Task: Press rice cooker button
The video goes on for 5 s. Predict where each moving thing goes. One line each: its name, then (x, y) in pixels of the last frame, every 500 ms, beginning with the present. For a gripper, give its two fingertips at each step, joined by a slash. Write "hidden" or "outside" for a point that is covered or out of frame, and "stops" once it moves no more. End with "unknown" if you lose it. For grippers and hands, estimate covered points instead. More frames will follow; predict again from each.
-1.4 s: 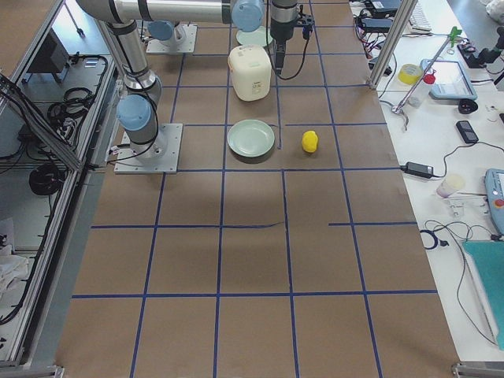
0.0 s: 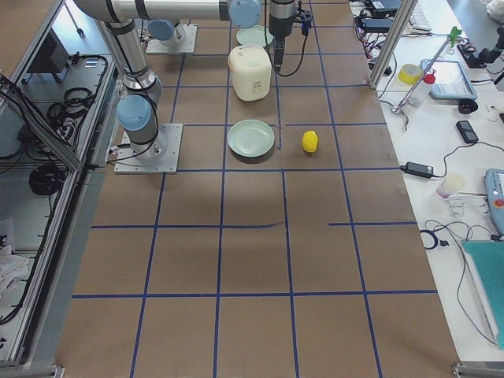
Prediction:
robot gripper: (277, 72)/(277, 71) (276, 71)/(276, 70) (272, 61)/(272, 60) (266, 49)/(266, 49) (258, 54)/(258, 53) (256, 57)/(256, 56) (255, 60)/(255, 59) (255, 62)/(255, 61) stops

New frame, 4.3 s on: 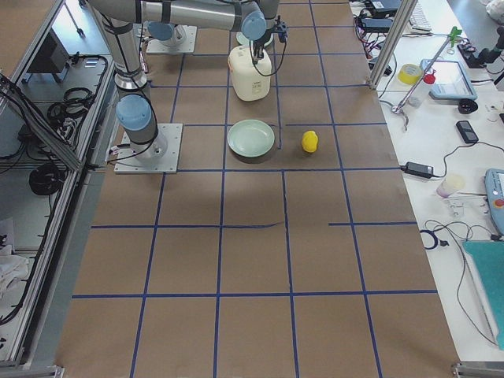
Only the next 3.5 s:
white rice cooker lid: (249, 57) (249, 57) (249, 55) (248, 46) (245, 31) stops
robot gripper: (255, 64)/(255, 63) (256, 65)/(256, 64) (257, 59)/(257, 59) (261, 44)/(261, 43) (267, 37)/(267, 36) (272, 47)/(272, 47) (277, 62)/(277, 61) (280, 71)/(280, 70)

